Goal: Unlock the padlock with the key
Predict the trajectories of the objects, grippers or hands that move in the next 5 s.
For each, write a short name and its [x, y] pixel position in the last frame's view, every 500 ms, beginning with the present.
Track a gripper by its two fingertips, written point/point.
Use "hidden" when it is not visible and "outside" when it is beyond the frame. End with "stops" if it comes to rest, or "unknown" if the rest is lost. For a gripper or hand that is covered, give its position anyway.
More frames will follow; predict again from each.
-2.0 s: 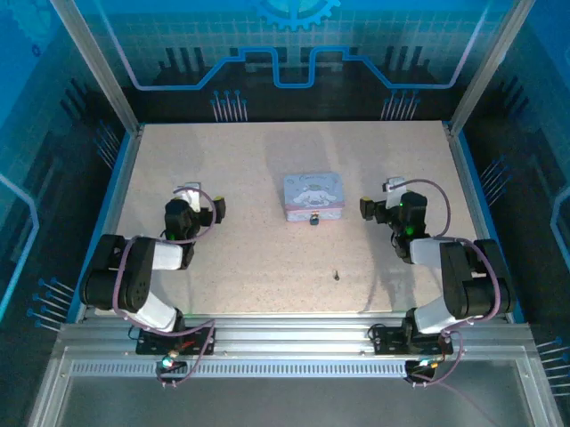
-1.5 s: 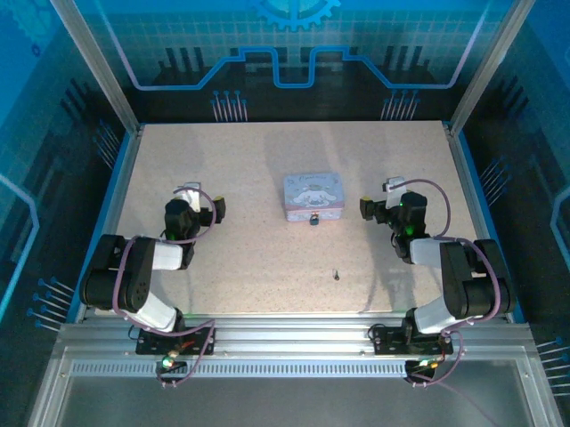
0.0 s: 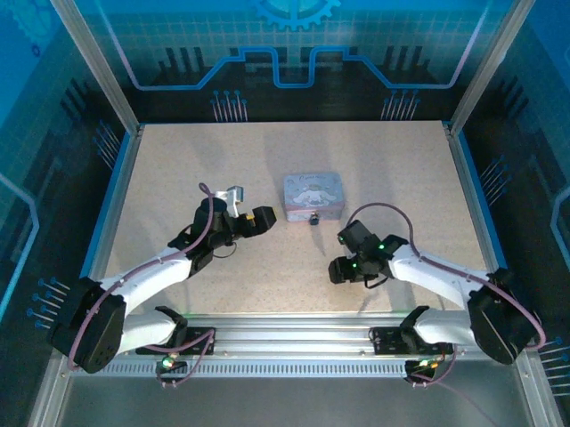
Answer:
robot's left gripper: [254, 219]/[275, 213] [254, 218]/[275, 213] [254, 219]/[275, 213] [252, 217]/[273, 212] [252, 207]/[272, 202] [273, 210]/[283, 205] [284, 211]/[294, 206] [289, 214]/[298, 210] [292, 215]/[297, 212] [295, 212]/[295, 212] [298, 204]/[299, 204]
robot's right gripper: [335, 275]/[352, 273] [332, 277]/[343, 275] [335, 279]/[342, 278] [339, 276]/[340, 276] [321, 242]/[321, 241] [303, 222]/[303, 222] [302, 220]/[302, 220] [301, 220]/[301, 220] [300, 219]/[300, 219] [295, 230]/[302, 222] [316, 219]/[324, 210]

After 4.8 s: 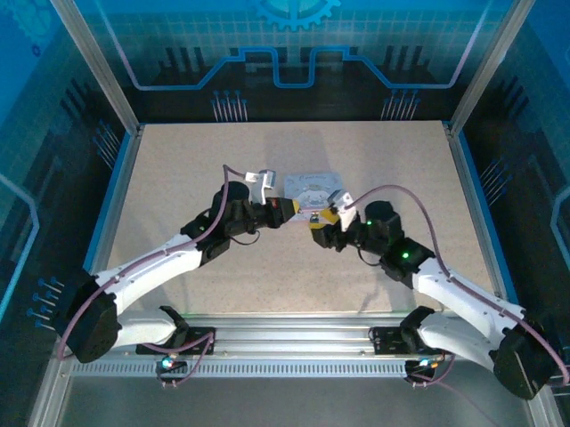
blue and pink tin box: [313, 197] [313, 197] [313, 197] [313, 197] [313, 197] [313, 197] [313, 197] [313, 197] [313, 199] [313, 204] [313, 211]
small dark blue padlock: [314, 219] hidden hidden hidden hidden hidden [314, 219] [314, 219] [312, 222] [307, 227] [301, 232]
small metal key: [302, 211] [305, 211] [305, 211] [305, 211] [305, 211] [306, 212] [329, 218] hidden hidden hidden [365, 234]
robot's left gripper: [297, 205]/[298, 205] [301, 205]/[301, 206] [303, 209]/[303, 209] [303, 209]/[303, 209] [303, 209]/[303, 209] [301, 207]/[304, 211] [293, 185]/[307, 194] [327, 187]/[343, 193] [336, 196]/[353, 201] [333, 204]/[349, 210] [323, 226]/[339, 233]
robot's right gripper: [310, 225]/[320, 214] [310, 218]/[314, 211] [305, 217]/[307, 211] [304, 219]/[305, 215] [303, 218]/[303, 217] [304, 216]/[304, 216] [329, 220]/[329, 220] [370, 241]/[371, 241] stops

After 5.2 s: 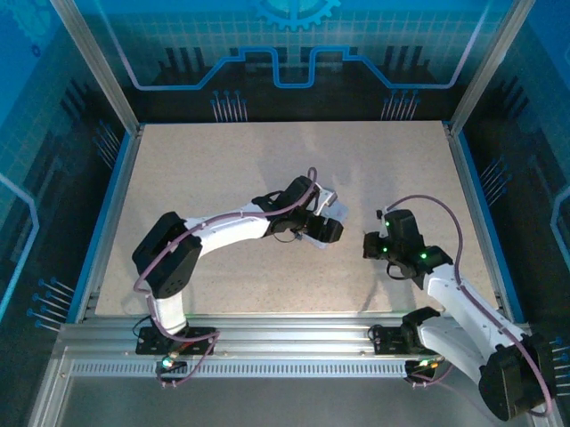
small dark blue padlock: [297, 234] [297, 234] hidden hidden hidden hidden hidden hidden [306, 226] stops
small metal key: [365, 234] [335, 226] [326, 221] [318, 215] [318, 215] [318, 215] [319, 215] [319, 224] [320, 240] stops
robot's left gripper: [322, 225]/[339, 233] [279, 214]/[298, 220] [281, 227]/[296, 231] [289, 235]/[301, 238] [296, 236]/[305, 239] [300, 236]/[307, 237] [302, 235]/[308, 236] [304, 236]/[309, 236] [307, 231]/[312, 231] stops
robot's right gripper: [367, 240]/[367, 240] [335, 230]/[335, 230] [319, 217]/[319, 217] [319, 218]/[319, 218] [319, 218]/[319, 218] [319, 218]/[319, 218] [320, 217]/[320, 217] [322, 213]/[322, 213] [323, 244]/[323, 244] stops

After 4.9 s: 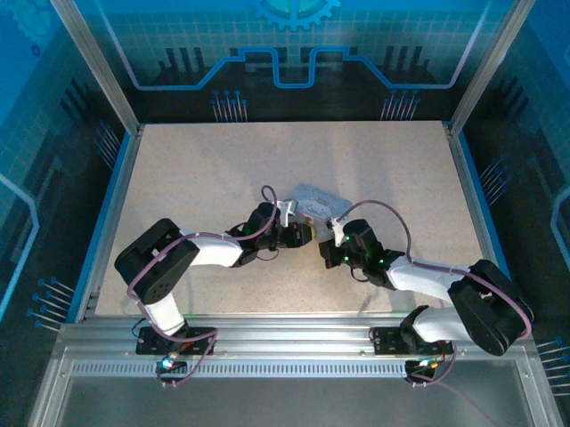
robot's left gripper: [308, 233]/[313, 233] [308, 233]/[313, 233] [308, 232]/[312, 232] [307, 231]/[311, 230] [306, 229]/[311, 229] [309, 229]/[313, 229] [308, 237]/[316, 236] [294, 240]/[305, 236] [298, 238]/[304, 234] stops
robot's right gripper: [320, 244]/[320, 244] [320, 244]/[320, 244] [318, 242]/[318, 242] [317, 240]/[317, 240] [314, 235]/[314, 235] [316, 236]/[316, 236] [316, 245]/[316, 245] [312, 245]/[312, 245] stops

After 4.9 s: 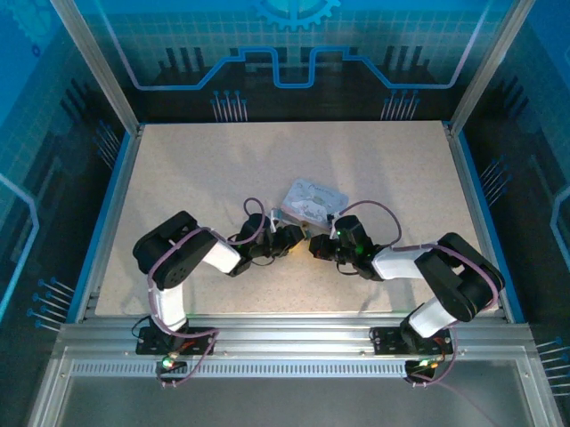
small metal key: [310, 239] [309, 239] [308, 239] [310, 239] [315, 240] [319, 242] [321, 241] [314, 236] [311, 234] stops
robot's right gripper: [309, 244]/[309, 244] [308, 244]/[308, 244] [308, 244]/[308, 244] [309, 243]/[315, 244] [319, 233]/[337, 226] [316, 266]/[323, 238] [326, 260]/[327, 244] [313, 249]/[313, 235] [312, 242]/[312, 233] [310, 240]/[310, 234] [310, 235]/[310, 234]

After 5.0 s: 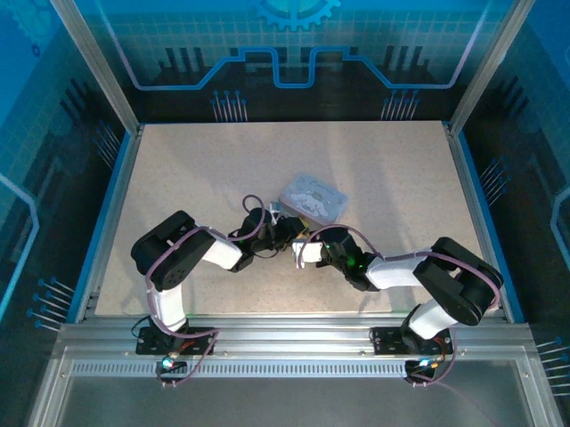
blue and pink tin box: [313, 202] [314, 202] [314, 204] [313, 206] [313, 207] [313, 207] [314, 199] [318, 189] [318, 189] [318, 191] [313, 194]
small dark blue padlock: [305, 229] [305, 227] [306, 228] [306, 228] [308, 230] [312, 231] [316, 223] [321, 213] [321, 213] [322, 214] [323, 219]
small metal key: [308, 231] hidden hidden [310, 235] [314, 236] [319, 237] [323, 229] [327, 220] [327, 220] [329, 221] [329, 226]
robot's left gripper: [304, 230]/[306, 227] [304, 229]/[306, 225] [290, 224]/[297, 216] [273, 225]/[281, 213] [273, 210]/[289, 196] [272, 215]/[292, 203] [265, 224]/[284, 213] [262, 224]/[282, 212] [275, 186]/[298, 177] [279, 186]/[302, 179] [268, 195]/[291, 188]
robot's right gripper: [310, 235]/[310, 234] [308, 234]/[308, 233] [301, 227]/[301, 227] [307, 237]/[307, 237] [316, 237]/[317, 237] [320, 240]/[320, 240] [323, 236]/[323, 236] [328, 221]/[328, 221] [328, 222]/[328, 222] [329, 223]/[329, 223] [331, 229]/[331, 229]

